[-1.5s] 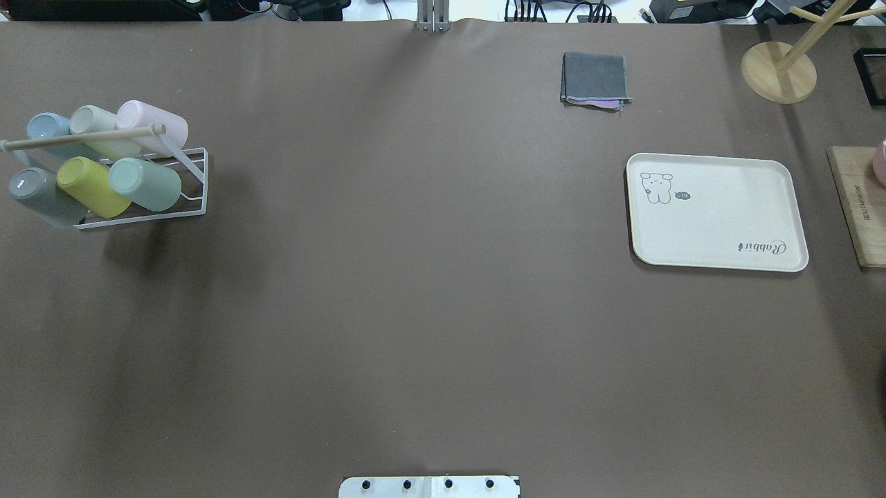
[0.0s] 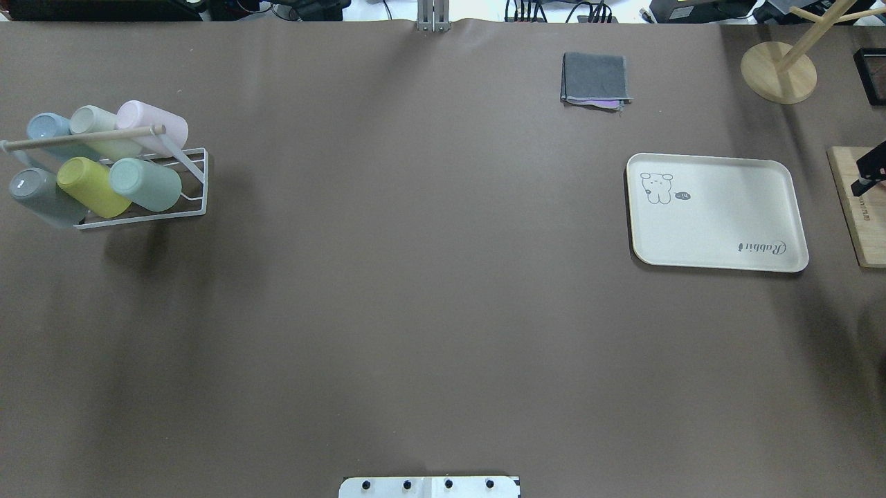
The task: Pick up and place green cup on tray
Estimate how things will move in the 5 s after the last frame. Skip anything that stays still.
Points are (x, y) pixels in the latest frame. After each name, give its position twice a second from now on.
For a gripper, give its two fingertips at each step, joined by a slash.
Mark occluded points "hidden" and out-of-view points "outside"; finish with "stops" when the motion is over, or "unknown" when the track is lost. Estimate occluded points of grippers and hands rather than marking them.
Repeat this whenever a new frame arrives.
robot's left gripper: outside outside outside outside outside (29, 121)/(79, 165) (76, 109)/(92, 175) (141, 161)/(126, 218) (150, 173)/(106, 211) (152, 172)/(100, 202) (172, 178)/(120, 205)
robot's right gripper: (855, 192)/outside (800, 192)/(852, 195) (781, 195)/(832, 195) (783, 201)/(832, 202) (778, 210)/(823, 211) (784, 216)/(813, 216) (788, 220)/(815, 220) (792, 223)/(816, 223) (799, 223)/(808, 223) (801, 222)/(804, 222) (804, 212)/(807, 212)

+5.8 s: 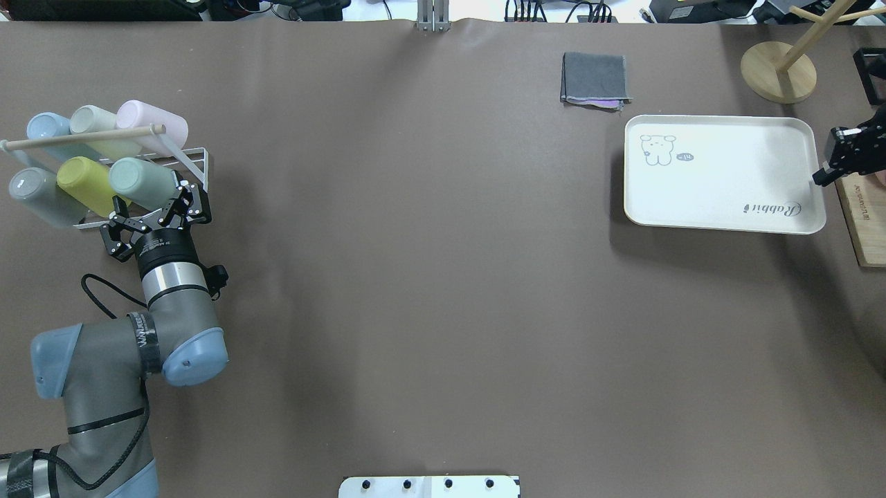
white rabbit tray: (723, 174) (646, 184) (570, 194) (482, 212) (414, 235) (384, 257) (381, 268) (384, 277) stops
green cup: (145, 184) (145, 184) (145, 184) (145, 184) (145, 184) (145, 184) (144, 184) (141, 185) (139, 184) (130, 174) (109, 154)
robot's left gripper: (174, 175)/(121, 198) (171, 180)/(119, 203) (178, 183)/(126, 205) (181, 181)/(128, 202) (178, 181)/(126, 202) (177, 181)/(124, 202) (172, 178)/(119, 199) (169, 176)/(116, 197) (165, 176)/(119, 194) (162, 168)/(123, 183) (133, 153)/(91, 170)
robot's right gripper: (815, 182)/(818, 182) (779, 169)/(781, 170) (669, 183)/(671, 184) (578, 212)/(581, 212) (492, 245)/(495, 246) (471, 270)/(473, 270) (473, 282)/(475, 282) (470, 279)/(489, 281) (479, 234)/(524, 239) (547, 197)/(592, 194) (667, 208)/(711, 201)

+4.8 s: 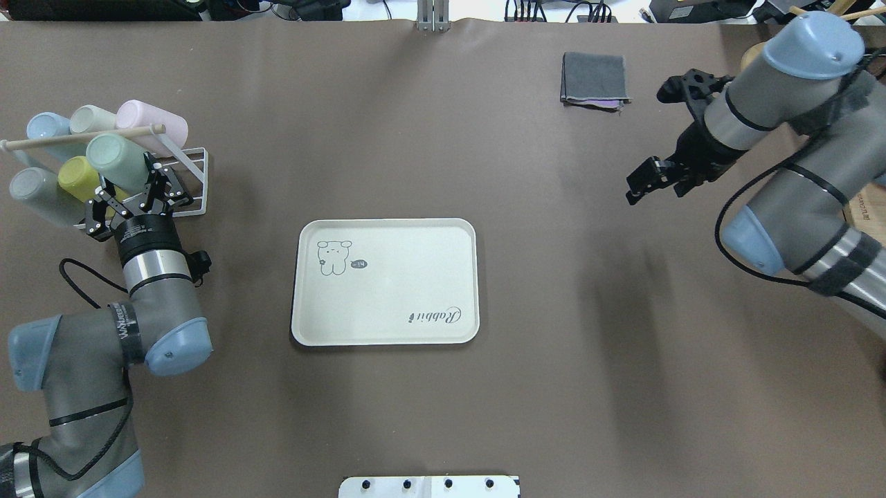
green cup: (120, 163) (92, 141) (94, 110) (170, 124) (265, 169) (327, 220) (377, 259) (388, 258) (400, 258) stops
robot's left gripper: (147, 157)/(107, 173) (121, 141)/(78, 159) (128, 103)/(90, 125) (186, 111)/(173, 142) (276, 149)/(288, 188) (351, 199)/(370, 235) (372, 252)/(387, 287) (389, 260)/(405, 291) (398, 246)/(416, 274) stops
robot's right gripper: (625, 200)/(669, 193) (742, 210)/(787, 201) (854, 213)/outside outside outside outside stops

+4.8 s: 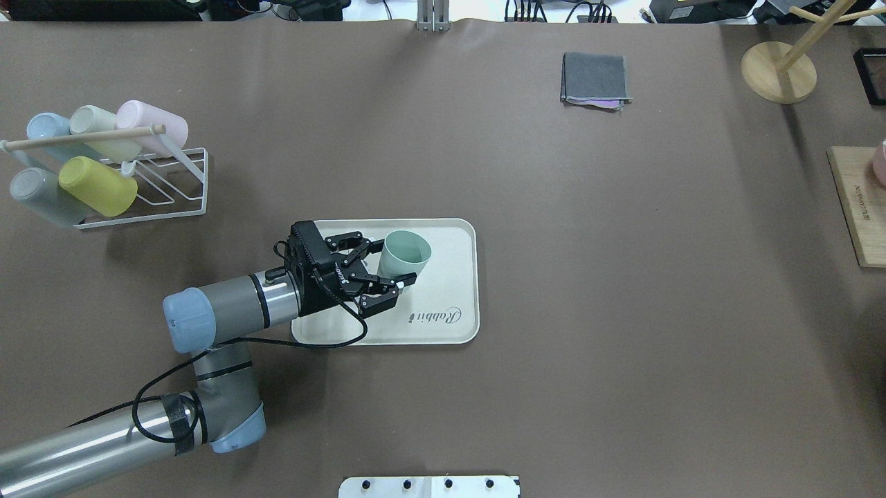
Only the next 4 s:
robot's left gripper: (396, 245)/(415, 275) (388, 245)/(413, 284) (403, 218)/(431, 258) (384, 129)/(424, 164) (225, 41)/(277, 67) (5, 28)/(68, 35) outside outside outside

